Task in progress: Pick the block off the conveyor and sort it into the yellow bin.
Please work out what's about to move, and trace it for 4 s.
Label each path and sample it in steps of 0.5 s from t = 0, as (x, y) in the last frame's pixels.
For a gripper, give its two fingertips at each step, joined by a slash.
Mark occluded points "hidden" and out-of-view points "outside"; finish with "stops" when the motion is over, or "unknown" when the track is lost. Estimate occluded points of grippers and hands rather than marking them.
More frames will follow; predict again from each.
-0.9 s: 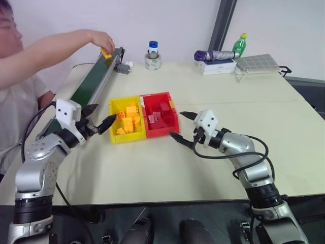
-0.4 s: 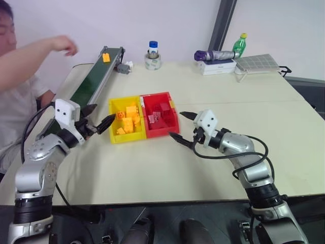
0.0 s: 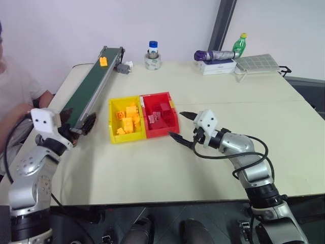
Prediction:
yellow-orange toy block: (103, 62) (102, 67) (97, 73) (94, 79) (87, 87) (81, 95) (84, 99) (101, 100) (117, 101)
left gripper: (73, 108)/(95, 113) (44, 124)/(72, 124) (46, 121)/(74, 121) (46, 111)/(73, 111) (53, 100)/(77, 99) (63, 99)/(83, 100) (75, 101)/(91, 102) (93, 101)/(107, 103) (110, 101)/(122, 103)

